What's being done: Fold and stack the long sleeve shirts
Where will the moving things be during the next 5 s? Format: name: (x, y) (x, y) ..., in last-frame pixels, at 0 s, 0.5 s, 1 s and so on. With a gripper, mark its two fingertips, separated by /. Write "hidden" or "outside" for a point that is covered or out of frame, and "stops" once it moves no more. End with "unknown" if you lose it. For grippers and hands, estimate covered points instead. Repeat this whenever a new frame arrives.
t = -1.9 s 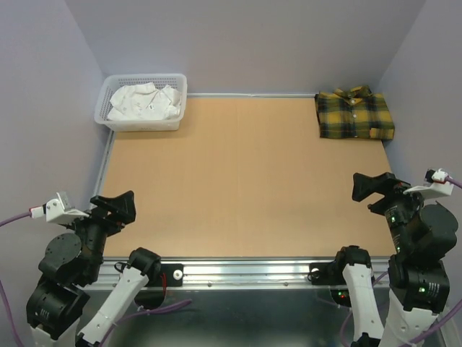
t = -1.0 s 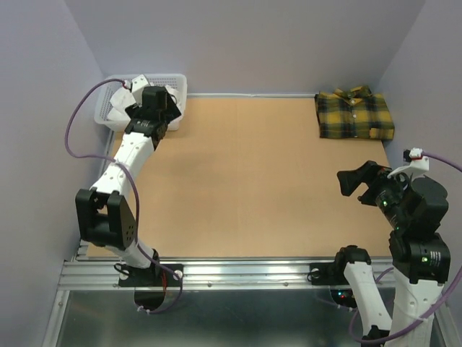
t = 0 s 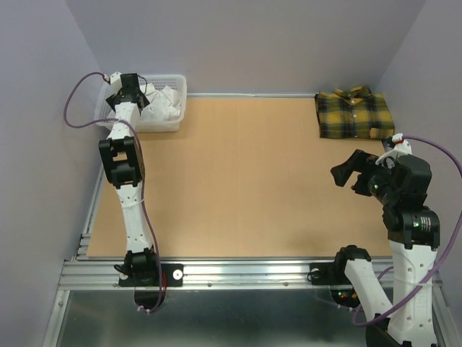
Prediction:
white long sleeve shirt: (144, 104) (144, 91) (143, 78) (143, 65) (184, 95) (234, 157) (265, 194) (267, 194) (283, 179) (300, 151) (294, 153)
robot's left gripper: (124, 117)/(139, 107) (138, 119)/(138, 119) (126, 62)/(126, 62) outside (232, 27)/(232, 27) (260, 146)/(278, 150) (215, 167)/(233, 167) (212, 174)/(230, 175) (209, 179)/(226, 180) (190, 138)/(208, 134) (170, 145)/(189, 139)
robot's right gripper: (331, 167)/(355, 174) (332, 166)/(355, 173) (335, 168)/(358, 175) (335, 173)/(359, 177) (331, 182)/(355, 182) (324, 181)/(345, 184) (318, 173)/(335, 184) (307, 187)/(320, 202) (317, 173)/(317, 173) (361, 69)/(361, 69) (247, 153)/(248, 153)

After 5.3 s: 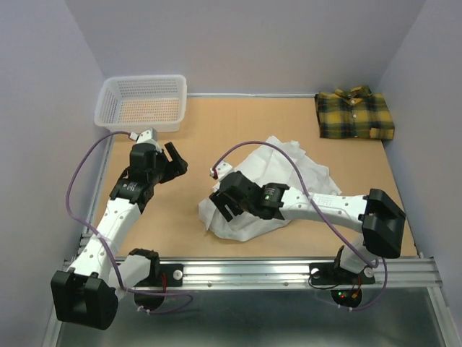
white long sleeve shirt: (267, 189) (267, 189) (268, 188) (271, 186) (276, 182) (277, 182) (276, 185) (276, 186) (269, 179) (260, 170) (260, 170)
robot's left gripper: (168, 170)/(186, 163) (187, 191)/(203, 183) (194, 189)/(209, 182) (205, 186)/(220, 182) (202, 187)/(218, 184) (201, 185)/(217, 181) (206, 191)/(222, 187) (217, 201)/(223, 200) (214, 184)/(214, 184) (187, 161)/(201, 157) (184, 173)/(202, 168)
robot's right gripper: (223, 207)/(239, 193) (258, 152)/(280, 148) (284, 137)/(305, 141) (290, 148)/(302, 153) (309, 133)/(309, 133) (345, 174)/(346, 175) (336, 181)/(353, 196) (321, 175)/(342, 184) (294, 176)/(312, 184) (287, 170)/(305, 177) (276, 145)/(294, 149)

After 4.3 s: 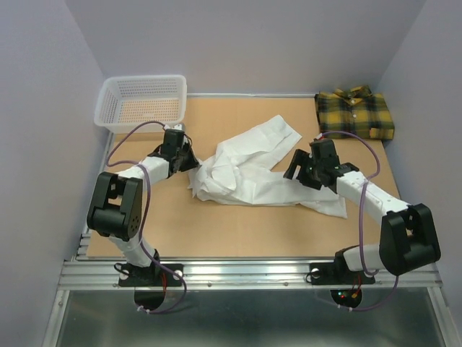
white long sleeve shirt: (260, 170) (260, 170) (260, 170) (260, 170) (260, 170) (260, 170) (261, 172) (260, 177) (256, 187) stops
robot's left gripper: (198, 164)/(198, 164) (180, 156)/(198, 150) (181, 175)/(199, 170) (195, 148)/(213, 143) (210, 148)/(223, 145) (225, 150)/(225, 150) (251, 148)/(251, 148) (260, 249)/(261, 253) (231, 209)/(248, 222) (192, 184)/(211, 182) (200, 173)/(200, 173)
robot's right gripper: (285, 175)/(303, 182) (284, 152)/(303, 157) (269, 142)/(283, 145) (266, 140)/(283, 143) (279, 151)/(298, 156) (283, 153)/(302, 157) (297, 147)/(318, 152) (303, 150)/(324, 156) (279, 172)/(298, 175) (270, 180)/(289, 182) (271, 186)/(289, 190)

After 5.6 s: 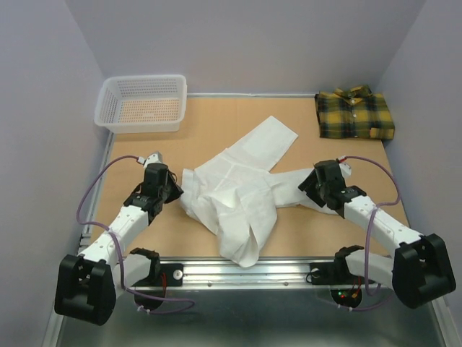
white long sleeve shirt: (251, 188) (245, 184) (240, 179) (240, 179) (240, 179) (240, 179) (240, 179) (240, 179) (239, 180) (235, 186) (231, 192)
robot's left gripper: (180, 189)/(180, 189) (166, 172)/(166, 172) (165, 177)/(165, 177) (161, 183)/(175, 176) (172, 179)/(183, 174) (177, 177)/(177, 177) (177, 176)/(177, 176) (177, 176)/(177, 176) (175, 175)/(175, 175) (165, 171)/(165, 171) (155, 171)/(155, 171)
robot's right gripper: (300, 186)/(311, 195) (284, 169)/(293, 176) (297, 137)/(309, 144) (311, 149)/(324, 157) (306, 151)/(318, 158) (303, 148)/(315, 154) (300, 154)/(309, 158) (305, 157)/(305, 157) (315, 161)/(315, 161) (330, 189)/(330, 189) (331, 211)/(331, 211)

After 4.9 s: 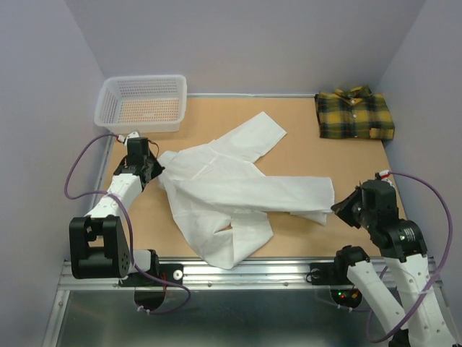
robot's left gripper: (157, 170)/(157, 170) (148, 172)/(157, 167) (148, 169)/(164, 160) (164, 192)/(178, 185) (155, 165)/(172, 157) (252, 180)/(267, 198) (282, 231)/(285, 251) (286, 235)/(286, 252) (289, 241)/(289, 243) (287, 197)/(287, 197) (277, 176)/(277, 176)
robot's right gripper: (333, 206)/(333, 206) (311, 231)/(324, 237) (311, 203)/(325, 208) (303, 195)/(309, 198) (303, 184)/(312, 188) (315, 164)/(335, 175) (321, 166)/(341, 178) (320, 171)/(339, 185) (319, 172)/(339, 186) (319, 180)/(336, 192) (317, 202)/(329, 212)

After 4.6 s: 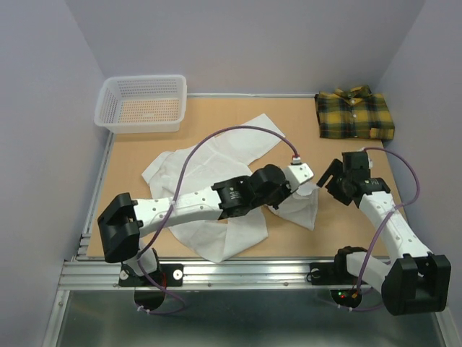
white long sleeve shirt: (224, 188) (226, 186) (227, 185) (227, 184) (227, 181) (233, 181) (248, 188) (254, 194) (255, 195) (254, 191) (254, 181)
robot's left gripper: (288, 189)/(288, 189) (275, 173)/(275, 173) (273, 158)/(273, 158) (269, 153)/(269, 153) (264, 147)/(264, 147) (253, 129)/(253, 129) (315, 233)/(316, 236) (305, 217)/(308, 244) (212, 149)/(232, 151) (189, 174)/(207, 168) (185, 179)/(200, 169)
robot's right gripper: (319, 184)/(335, 195) (316, 203)/(327, 214) (305, 209)/(318, 221) (299, 208)/(312, 219) (308, 210)/(308, 210) (327, 120)/(327, 120) (355, 143)/(380, 154) (347, 136)/(372, 147) (323, 172)/(332, 177) (312, 176)/(321, 181) (304, 138)/(315, 142)

